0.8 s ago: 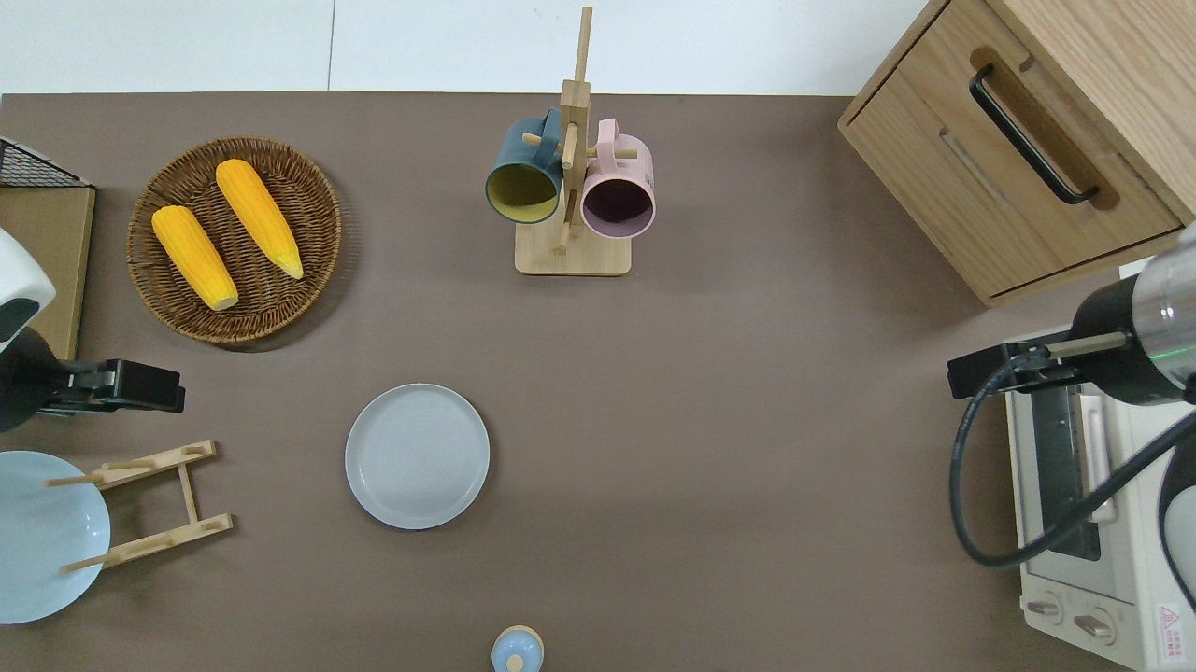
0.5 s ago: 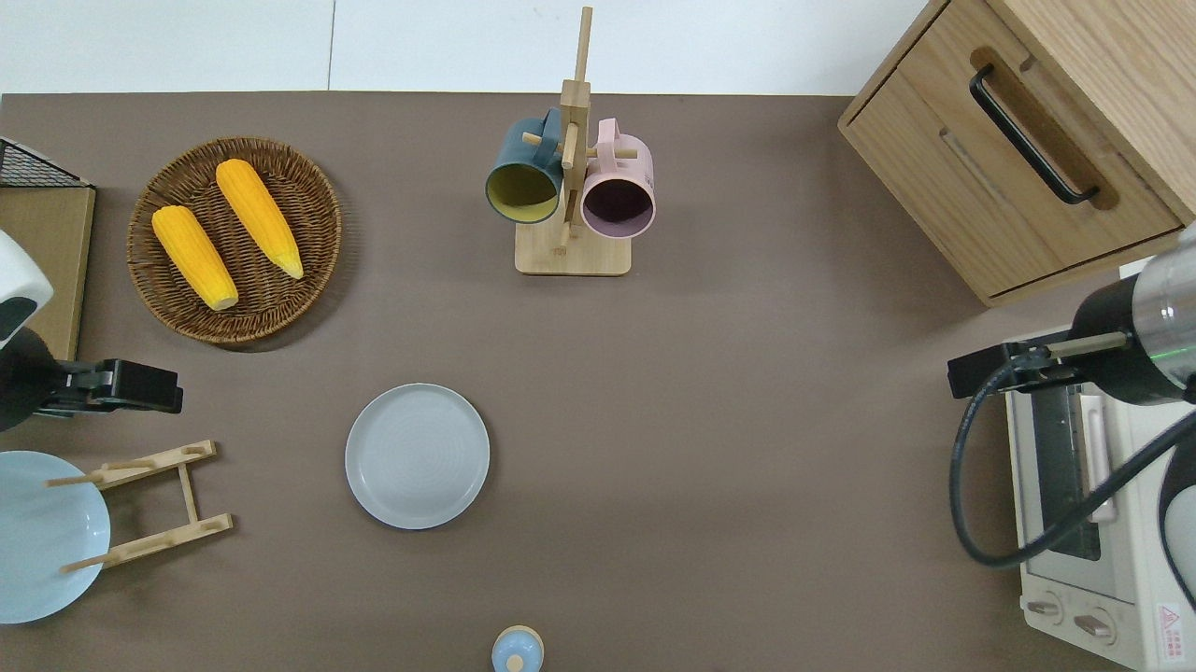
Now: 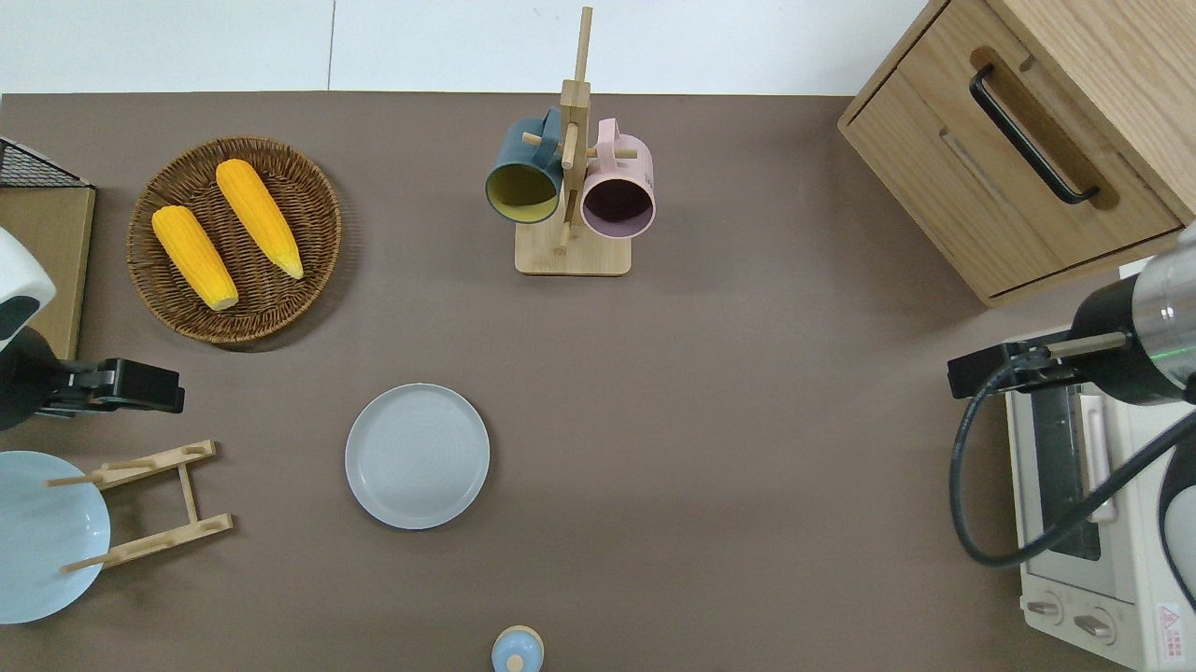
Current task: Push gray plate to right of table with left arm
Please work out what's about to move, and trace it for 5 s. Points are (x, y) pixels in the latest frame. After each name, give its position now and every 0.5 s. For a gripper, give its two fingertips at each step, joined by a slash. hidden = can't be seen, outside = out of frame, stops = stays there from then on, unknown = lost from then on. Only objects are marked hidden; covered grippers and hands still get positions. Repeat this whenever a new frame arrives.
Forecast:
gray plate: (417, 455) (417, 455) (417, 455) (417, 455) (417, 455) (417, 455) (417, 455) (430, 453) (468, 446) (510, 439) (564, 431)
robot's left gripper: (178, 402)/(77, 407) (203, 416)/(108, 421) (251, 442)/(165, 447) (306, 450)/(227, 453) (340, 451)/(269, 457) (387, 452)/(321, 460) (386, 453)/(332, 460) (363, 454)/(359, 455) (373, 455)/(371, 455) (455, 446)/(452, 447) (558, 445)/(555, 445)

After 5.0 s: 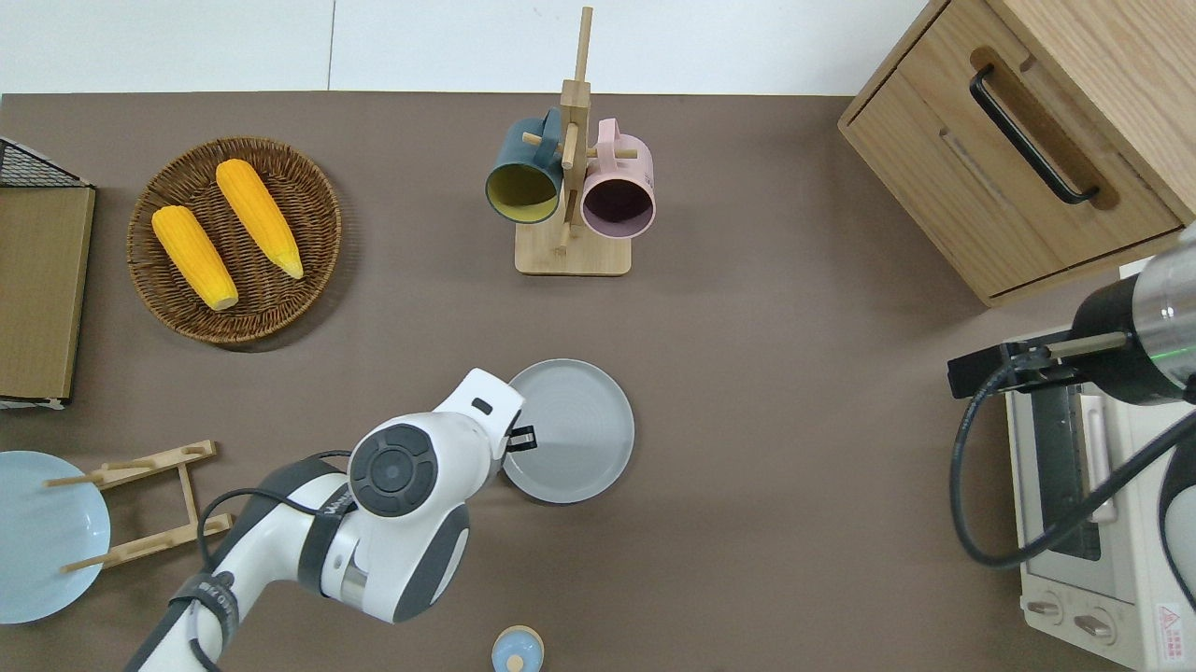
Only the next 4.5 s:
gray plate: (564, 431) (653, 431) (713, 434) (740, 438) stops
robot's left gripper: (558, 445)/(555, 445) (611, 445)/(609, 445) (653, 450)/(651, 450) (677, 455)/(675, 456) (681, 455)/(670, 458) (690, 443)/(632, 457) (620, 418)/(552, 430) (511, 411)/(431, 419) (354, 406)/(265, 411) (220, 400)/(120, 399)

